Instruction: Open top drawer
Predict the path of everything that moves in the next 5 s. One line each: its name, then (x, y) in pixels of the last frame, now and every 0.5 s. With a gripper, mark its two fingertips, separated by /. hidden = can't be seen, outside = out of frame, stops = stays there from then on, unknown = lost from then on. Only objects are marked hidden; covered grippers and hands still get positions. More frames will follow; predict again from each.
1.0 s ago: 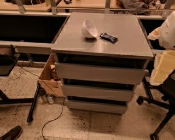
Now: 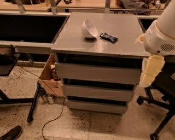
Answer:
grey top drawer: (100, 70) (100, 70) (100, 70) (100, 70) (100, 70) (100, 70) (100, 70) (100, 70) (100, 70) (100, 73) (100, 74)
robot gripper with yellow fingers: (144, 86)/(136, 42) (137, 90)/(129, 51) (130, 94)/(121, 60) (125, 93)/(118, 62) (120, 90)/(115, 62) (116, 87)/(114, 62) (114, 87)/(113, 63) (114, 89)/(112, 65) (114, 91)/(112, 67) (118, 96)/(113, 71) (120, 99)/(114, 73)

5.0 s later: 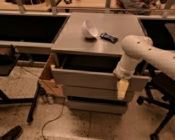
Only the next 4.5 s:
grey top drawer: (100, 74) (100, 76) (100, 78) (100, 80) (100, 82) (100, 84) (100, 85) stops
robot gripper with yellow fingers: (120, 99)/(114, 73) (122, 102)/(114, 76) (123, 107)/(114, 80) (125, 113)/(115, 84) (127, 119)/(116, 89) (130, 126)/(117, 93) (133, 133)/(118, 97) (136, 135)/(119, 98) (138, 136)/(119, 100) (140, 134)/(122, 95)

